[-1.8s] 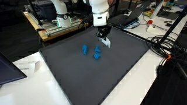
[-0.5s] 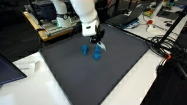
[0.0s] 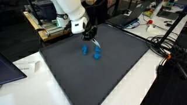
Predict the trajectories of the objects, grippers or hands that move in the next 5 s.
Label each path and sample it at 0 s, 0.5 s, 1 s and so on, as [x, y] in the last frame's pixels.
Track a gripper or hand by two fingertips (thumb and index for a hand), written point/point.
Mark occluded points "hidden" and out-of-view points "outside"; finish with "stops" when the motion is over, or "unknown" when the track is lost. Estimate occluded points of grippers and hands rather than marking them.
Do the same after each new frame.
white dough scraper: [96, 43] [90, 40] [86, 38] [85, 34] [84, 32] [85, 31] [86, 33] [86, 38] [86, 43] [86, 45] [86, 47]
gripper: [94, 41]/[94, 41] [88, 38]/[88, 38] [84, 36]/[85, 36] [84, 33]/[84, 33] [84, 30]/[85, 29] [85, 30]/[85, 29] [87, 31]/[87, 31] [87, 37]/[87, 37] [87, 42]/[87, 41] [87, 44]/[87, 44] [87, 46]/[87, 46]

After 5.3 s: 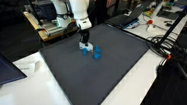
white dough scraper: [86, 47] [86, 47] [85, 48] [83, 47] [82, 44] [85, 35] [91, 28] [95, 22] [97, 22] [97, 24] [97, 27]
human hand: [107, 6]/[107, 7] [106, 6]/[107, 7] [105, 6]/[106, 8] [105, 6]/[106, 8] [106, 6]/[106, 8] [106, 6]/[106, 8] [107, 6]/[107, 8] [107, 6]/[108, 8] [108, 6]/[109, 8] [109, 6]/[110, 8] [110, 6]/[111, 7]
gripper: [87, 46]/[87, 46] [87, 47]/[87, 46] [85, 48]/[85, 47] [83, 48]/[83, 47] [82, 43]/[82, 43] [85, 34]/[85, 34] [92, 25]/[92, 25] [95, 21]/[95, 21] [97, 20]/[97, 20] [98, 22]/[98, 22] [98, 26]/[99, 26]

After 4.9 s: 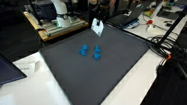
white dough scraper: [97, 27] [98, 28] [95, 31] [93, 34] [90, 34] [89, 37] [89, 38] [90, 39] [90, 39] [89, 36] [89, 35]
gripper: [98, 26]/[99, 26] [98, 27]/[99, 27] [97, 32]/[97, 32] [94, 33]/[94, 33] [91, 33]/[92, 34] [91, 36]/[91, 37] [91, 38]/[91, 38] [93, 40]/[94, 41] [91, 38]/[91, 39] [90, 35]/[90, 36] [90, 35]/[90, 35]

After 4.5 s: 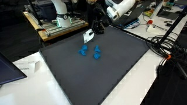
white dough scraper: [89, 36] [89, 35] [89, 35] [91, 34] [91, 34] [93, 32] [95, 32] [96, 31] [95, 32] [93, 34] [95, 34]
gripper: [90, 35]/[90, 36] [90, 34]/[90, 35] [90, 34]/[91, 34] [92, 33]/[92, 33] [92, 33]/[92, 33] [93, 31]/[94, 31] [95, 30]/[95, 30] [96, 30]/[97, 30] [95, 31]/[95, 31] [93, 33]/[93, 33] [95, 33]/[95, 32]

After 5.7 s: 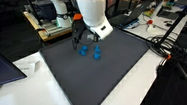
white dough scraper: [95, 38] [96, 40] [97, 43] hidden hidden hidden hidden [93, 42] [91, 43] [90, 43] [86, 42]
gripper: [96, 38]/[96, 37] [97, 40]/[98, 40] [98, 42]/[98, 42] [92, 40]/[92, 40] [88, 36]/[87, 36] [87, 34]/[86, 34] [87, 35]/[87, 34] [91, 39]/[91, 38] [92, 43]/[92, 42] [90, 42]/[90, 42] [86, 43]/[87, 43]

